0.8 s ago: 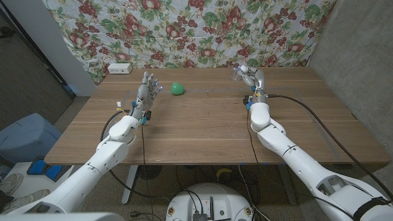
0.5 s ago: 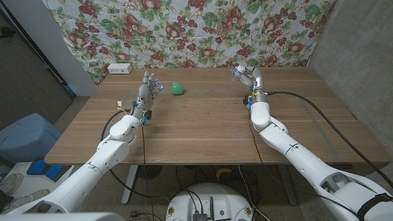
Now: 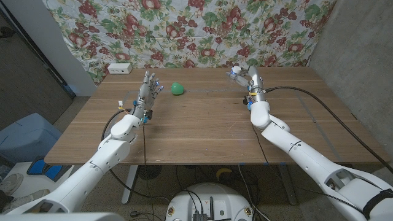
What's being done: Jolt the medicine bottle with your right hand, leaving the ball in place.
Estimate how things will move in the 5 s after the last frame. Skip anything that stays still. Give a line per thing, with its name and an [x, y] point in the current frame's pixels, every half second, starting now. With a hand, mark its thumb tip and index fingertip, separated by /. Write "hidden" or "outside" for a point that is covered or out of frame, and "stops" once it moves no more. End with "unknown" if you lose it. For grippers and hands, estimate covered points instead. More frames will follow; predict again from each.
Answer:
white medicine bottle: [236, 72] [235, 74] [233, 76] [231, 79] [230, 83] [230, 87] [229, 90] [231, 93] [233, 95] [236, 95] hidden
right hand: [227, 73]/[234, 68] [226, 75]/[233, 69] [225, 78]/[232, 71] [224, 83]/[231, 74] [223, 87]/[230, 77] [223, 91]/[230, 81] [224, 94]/[230, 84] [224, 97]/[231, 87] [226, 97]/[232, 89] [227, 96]/[233, 88] [225, 94]/[234, 84]

